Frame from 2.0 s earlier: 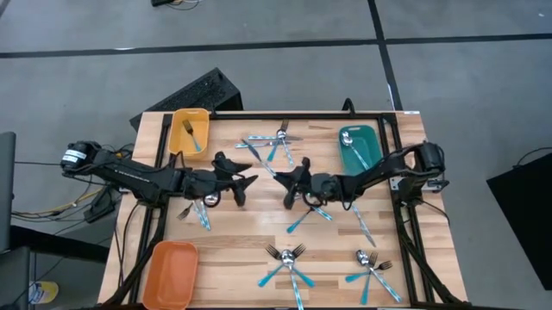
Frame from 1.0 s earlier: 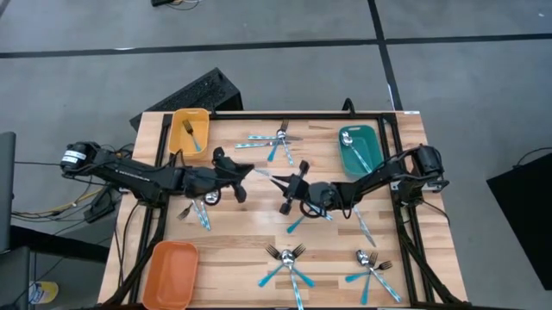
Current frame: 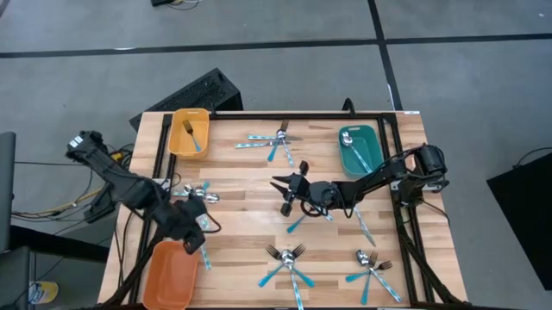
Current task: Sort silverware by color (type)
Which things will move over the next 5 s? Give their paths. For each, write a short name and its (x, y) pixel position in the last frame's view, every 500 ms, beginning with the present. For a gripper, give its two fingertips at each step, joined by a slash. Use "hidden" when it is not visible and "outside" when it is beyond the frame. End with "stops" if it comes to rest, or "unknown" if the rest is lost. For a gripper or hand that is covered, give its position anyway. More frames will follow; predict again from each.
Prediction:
knife with blue patterned handle: (202, 245) (184, 268) (180, 268) (176, 269) stops
robot's left gripper: (203, 238)/(203, 238) (185, 256)/(185, 256) (173, 258)/(173, 258) (171, 260)/(171, 260) (188, 226)/(193, 230) (238, 208)/(239, 213) (257, 181)/(258, 186) (257, 144)/(259, 149) (263, 149)/(265, 153) (264, 151)/(266, 156) (255, 161)/(257, 166)
robot's right gripper: (270, 182)/(273, 177) (267, 180)/(269, 174) (267, 183)/(269, 177) (270, 187)/(272, 182) (282, 186)/(284, 180) (322, 188)/(326, 184) (356, 217)/(361, 214) (354, 201)/(359, 198) (369, 189)/(377, 185) (336, 195)/(344, 190) (315, 192)/(321, 186)

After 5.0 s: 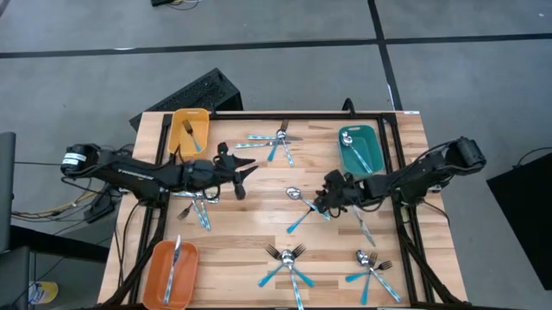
spoon with blue patterned handle: (309, 203) (309, 203) (309, 203) (309, 203) (309, 203) (316, 191) (347, 146) (358, 140) (362, 147) (367, 154) (367, 155)
fork with teal handle: (304, 216) (304, 216) (304, 216) (304, 216) (304, 216) (312, 206) (327, 187) (330, 183) stops
robot's left gripper: (255, 161)/(257, 166) (241, 171)/(244, 175) (244, 162)/(246, 167) (246, 154)/(248, 159) (248, 155)/(250, 159) (248, 152)/(250, 156) (248, 147)/(250, 152) (249, 150)/(251, 154) (252, 150)/(254, 154) stops
robot's right gripper: (315, 192)/(321, 186) (316, 192)/(323, 188) (341, 176)/(349, 171) (316, 188)/(321, 184) (305, 204)/(308, 199) (315, 192)/(316, 191) (334, 145)/(334, 145) (359, 143)/(360, 143) (356, 154)/(363, 149) (342, 167)/(350, 161) (325, 189)/(328, 184)

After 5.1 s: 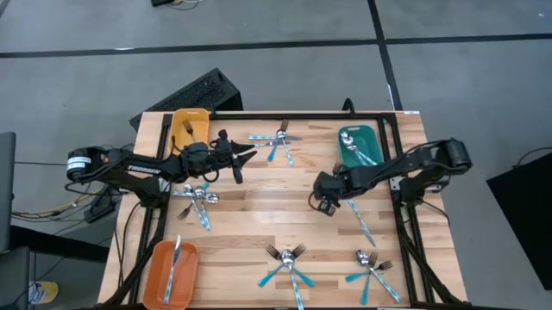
fork with teal handle: (330, 183) (330, 183) (328, 182) (325, 182) (323, 177) (313, 164) (297, 153) (290, 154) (289, 154) (245, 138) (188, 126)
robot's left gripper: (255, 147)/(257, 152) (255, 149)/(257, 153) (252, 145)/(255, 149) (244, 134)/(247, 137) (243, 136)/(247, 139) (243, 139)/(246, 142) (252, 144)/(256, 149) (279, 146)/(283, 154) (281, 144)/(282, 144) (244, 134)/(244, 134) (198, 112)/(198, 112)
robot's right gripper: (327, 194)/(329, 190) (322, 208)/(323, 206) (326, 180)/(327, 176) (329, 182)/(329, 175) (328, 187)/(327, 183) (313, 181)/(313, 181) (297, 151)/(297, 151) (288, 152)/(288, 152) (289, 153)/(289, 153) (289, 159)/(293, 153) (289, 165)/(293, 158)

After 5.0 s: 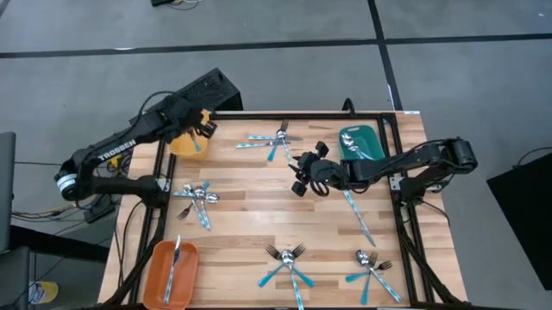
robot's left gripper: (198, 112)/(198, 112) (189, 117)/(190, 117) (185, 112)/(193, 116) (209, 135)/(216, 140) (244, 157)/(248, 165) (253, 167)/(258, 175) (241, 166)/(246, 174) (242, 168)/(248, 176) (237, 165)/(242, 172) (245, 173)/(250, 180) (238, 169)/(243, 177)
robot's right gripper: (289, 165)/(293, 158) (292, 168)/(297, 160) (295, 169)/(300, 162) (296, 165)/(301, 158) (297, 161)/(302, 154) (302, 170)/(307, 163) (300, 168)/(304, 161) (308, 178)/(313, 172) (323, 191)/(328, 184) (329, 204)/(333, 197) (301, 182)/(301, 173)

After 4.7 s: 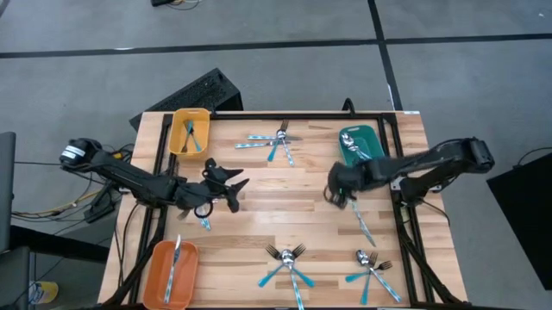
knife with blue patterned handle: (360, 218) (360, 218) (360, 218) (360, 218) (360, 218) (360, 218) (360, 218) (360, 218) (359, 218) (352, 215) (328, 207)
robot's left gripper: (244, 170)/(249, 178) (242, 178)/(245, 187) (257, 178)/(260, 187) (253, 188)/(257, 197) (257, 194)/(260, 203) (256, 201)/(258, 211) (256, 200)/(258, 211) (259, 192)/(261, 201) (259, 189)/(261, 198) (259, 184)/(262, 194) (260, 185)/(263, 194)
robot's right gripper: (336, 184)/(340, 177) (319, 212)/(317, 204) (329, 199)/(332, 191) (350, 231)/(355, 224) (364, 247)/(371, 243) (367, 250)/(374, 247) (373, 251)/(381, 248) (357, 224)/(363, 220) (353, 218)/(359, 213) (352, 217)/(354, 216) (322, 217)/(322, 217)

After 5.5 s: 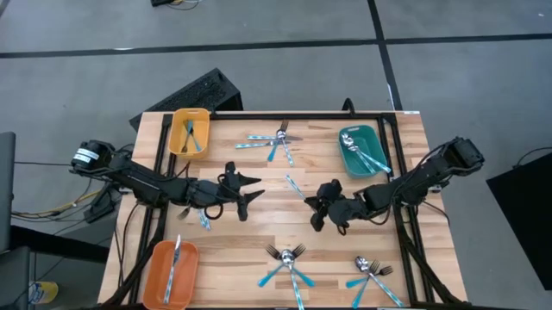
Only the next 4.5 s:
knife with blue patterned handle: (304, 199) (296, 186) (290, 174) (289, 171) (248, 168) (207, 178) (181, 221) (187, 220) (189, 229) (185, 253)
robot's left gripper: (261, 180)/(265, 190) (263, 169)/(267, 178) (269, 163)/(272, 175) (281, 158)/(284, 168) (260, 148)/(261, 150) (214, 191)/(215, 192) (190, 237)/(191, 239) (194, 239)/(194, 241) (179, 252)/(180, 253) (180, 235)/(182, 240)
robot's right gripper: (305, 201)/(305, 201) (297, 191)/(297, 191) (290, 173)/(291, 172) (289, 172)/(289, 172) (290, 175)/(293, 168) (295, 174)/(299, 167) (294, 182)/(298, 175) stops

